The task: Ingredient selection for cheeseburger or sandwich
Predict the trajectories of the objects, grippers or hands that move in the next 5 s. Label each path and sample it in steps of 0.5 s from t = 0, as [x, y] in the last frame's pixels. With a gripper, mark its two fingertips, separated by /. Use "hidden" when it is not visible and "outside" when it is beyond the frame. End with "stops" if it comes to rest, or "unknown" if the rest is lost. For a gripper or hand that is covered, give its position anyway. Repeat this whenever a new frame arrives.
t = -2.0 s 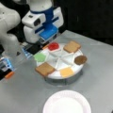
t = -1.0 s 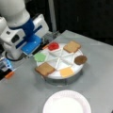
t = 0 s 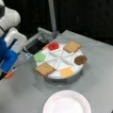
gripper: [15, 67]/[26, 53] [21, 69]/[28, 54] [30, 75]/[33, 60] [32, 78]/[33, 63] [30, 75]/[30, 60] [37, 74]/[37, 60] [39, 76]/[39, 62] [40, 75]/[40, 61] [41, 75]/[40, 61] [41, 74]/[41, 62] [41, 69]/[41, 66]

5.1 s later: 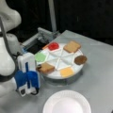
bread slice: [46, 68] [44, 68] [41, 70] [41, 73] [43, 76] [46, 81] [52, 87] [59, 95] [64, 102] [67, 108] [68, 109]
gripper: [41, 69]/[41, 67] [40, 69]/[40, 67] [36, 71]/[36, 69] [34, 73]/[34, 71] [38, 74]/[38, 72] [40, 82]/[40, 79] [45, 89]/[45, 86] [53, 95]/[53, 92] [58, 103]/[59, 101] [62, 110]/[62, 107] [62, 110]/[63, 108]

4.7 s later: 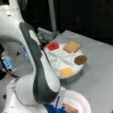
gripper: [63, 110]/[63, 108] [62, 110]/[63, 108] [62, 111]/[63, 106] outside/[64, 100] outside/[61, 97] [54, 110]/[60, 92] [53, 95]/[61, 78] [49, 77]/[59, 63] [49, 62]/[59, 51] [51, 59]/[61, 50] [54, 56]/[64, 48]

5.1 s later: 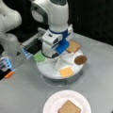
gripper: [54, 56]/[64, 48] [53, 59]/[62, 51] [54, 60]/[63, 52] [54, 61]/[63, 53] [54, 61]/[63, 54] [54, 62]/[63, 54] [54, 62]/[63, 54] [54, 63]/[63, 55] [54, 63]/[63, 55] [55, 63]/[63, 55] [56, 64]/[62, 55]

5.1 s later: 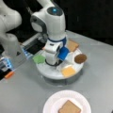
bread slice: [71, 46] [68, 45] [65, 44] [63, 44] [63, 44] [63, 44] hidden hidden [55, 45] [54, 45] [53, 46]
green lettuce leaf: [39, 59] [39, 61] [39, 64] [40, 65] [40, 65] [40, 66] [41, 68] [43, 69] [44, 70] [45, 71] [46, 72]
red tomato slice: hidden [49, 48] [47, 50] [45, 51] [45, 51] [44, 52] [43, 53] [42, 54] [41, 56] [41, 57] [40, 57]
brown burger patty: [81, 59] [80, 57] [80, 54] [79, 53] [79, 53] [78, 52] [77, 51] [76, 50] [75, 49] [74, 48] [73, 48]
yellow cheese slice: [68, 72] [71, 71] [74, 69] [76, 67] [76, 67] [76, 66] [78, 65] [79, 63] [79, 62] [80, 61] [80, 60]
gripper: [56, 64]/[62, 55] [56, 64]/[61, 55] [57, 65]/[60, 55] [58, 65]/[60, 55] [59, 64]/[60, 55] [60, 64]/[59, 55] [61, 64]/[58, 55] [62, 64]/[58, 55] [63, 64]/[57, 55] [63, 64]/[57, 55] [64, 64]/[57, 55]

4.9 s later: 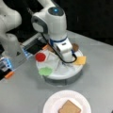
gripper: [64, 64]/[57, 55] [64, 63]/[57, 56] [64, 63]/[56, 55] [62, 63]/[57, 55] [61, 61]/[56, 52] [59, 58]/[55, 49] [57, 58]/[58, 48] [50, 59]/[57, 49] [43, 63]/[53, 52] [38, 66]/[49, 54] [36, 71]/[45, 57]

